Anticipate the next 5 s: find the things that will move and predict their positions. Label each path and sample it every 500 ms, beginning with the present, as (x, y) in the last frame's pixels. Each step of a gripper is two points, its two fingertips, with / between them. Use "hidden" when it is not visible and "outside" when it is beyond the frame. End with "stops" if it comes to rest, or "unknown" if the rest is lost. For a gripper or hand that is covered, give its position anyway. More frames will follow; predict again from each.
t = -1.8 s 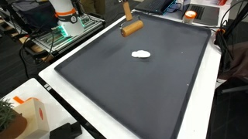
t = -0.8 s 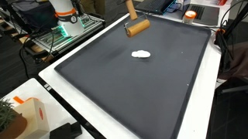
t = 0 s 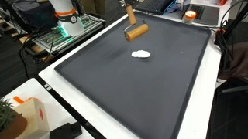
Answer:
wooden hand roller: (135, 26) (135, 28) (136, 26) (138, 19) (139, 21) (140, 21) (145, 21) (150, 20) (151, 20) (153, 20) (155, 22)
gripper: (123, 4)/(131, 2) (123, 9)/(131, 6) (125, 5)/(132, 2) outside outside outside outside outside outside outside outside

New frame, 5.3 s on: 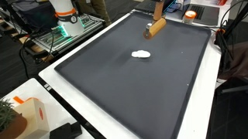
wooden hand roller: (156, 23) (158, 26) (158, 28) (160, 32) (163, 36) (163, 43) (161, 46) (158, 46) (153, 39) (154, 40) (155, 47)
gripper: outside outside (166, 1)/outside (169, 7)/(176, 3) (174, 13)/(180, 9) (174, 22)/(180, 17) (172, 31)/(178, 27) (169, 28)/(175, 23) (165, 19)/(171, 16) (166, 21)/(172, 17) (167, 31)/(173, 27)

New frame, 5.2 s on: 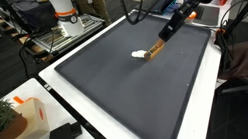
wooden hand roller: (155, 49) (153, 52) (152, 53) (152, 49) (152, 43) (152, 39) (153, 37) (155, 35) (165, 31) (172, 29) (171, 30)
gripper: (167, 33)/(172, 29) (164, 38)/(169, 34) (163, 40)/(168, 35) (163, 39)/(168, 34) (164, 30)/(169, 25) (157, 16)/(162, 12) (156, 14)/(162, 10) (166, 16)/(171, 12) (178, 12)/(183, 7) (185, 5)/(189, 1) (183, 9)/(187, 4)

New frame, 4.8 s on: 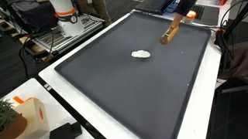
wooden hand roller: (171, 30) (170, 31) (170, 32) (170, 23) (170, 14) (165, 15) (167, 16) (168, 16) (167, 15) (166, 14) (162, 16)
gripper: (184, 7)/(188, 2) (183, 9)/(187, 5) (182, 9)/(187, 5) outside outside outside outside outside outside outside outside

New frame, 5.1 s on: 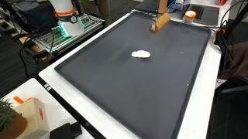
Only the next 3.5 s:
wooden hand roller: (161, 17) (158, 17) (155, 17) (151, 17) (149, 20) (148, 24) (149, 28) (150, 32)
gripper: outside outside outside outside outside (147, 1)/outside (147, 4)/outside (147, 8)/(144, 3)

